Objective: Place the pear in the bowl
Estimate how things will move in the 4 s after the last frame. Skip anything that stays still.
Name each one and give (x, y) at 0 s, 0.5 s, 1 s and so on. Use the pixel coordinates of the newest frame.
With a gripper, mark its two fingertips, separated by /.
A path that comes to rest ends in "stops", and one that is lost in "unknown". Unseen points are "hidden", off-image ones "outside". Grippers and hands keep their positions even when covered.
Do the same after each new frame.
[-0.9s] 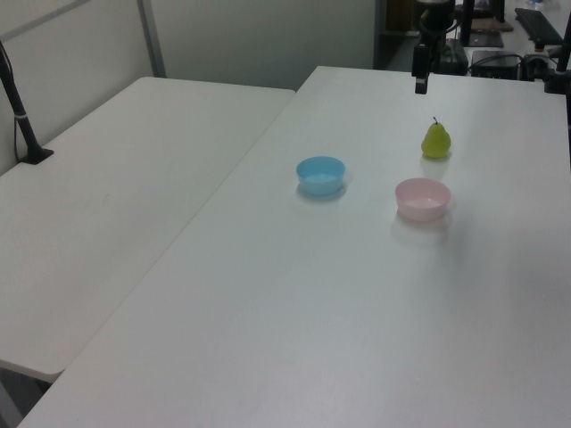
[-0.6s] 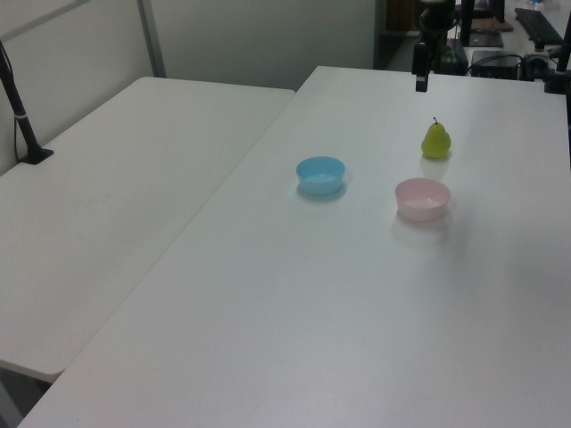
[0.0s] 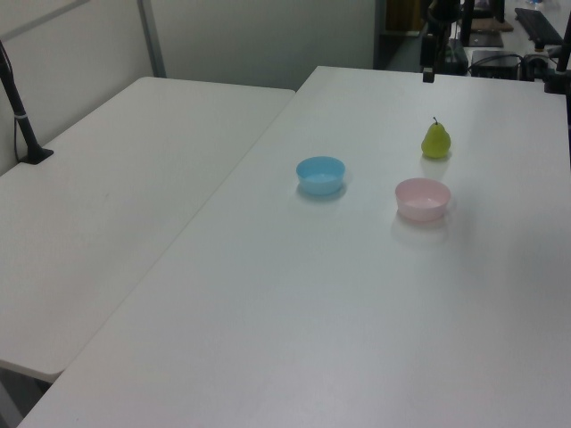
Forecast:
green pear: (436, 142) (436, 142) (436, 142) (437, 142) (441, 131) (439, 126) (429, 162) (424, 187) (422, 194)
gripper: (439, 63)/(429, 82) (439, 73)/(432, 92) (438, 104)/(431, 123) (436, 130)/(431, 149) (438, 131)/(434, 146) (442, 112)/(439, 128) (430, 153)/(424, 172) (421, 185)/(416, 204) (419, 160)/(412, 184)

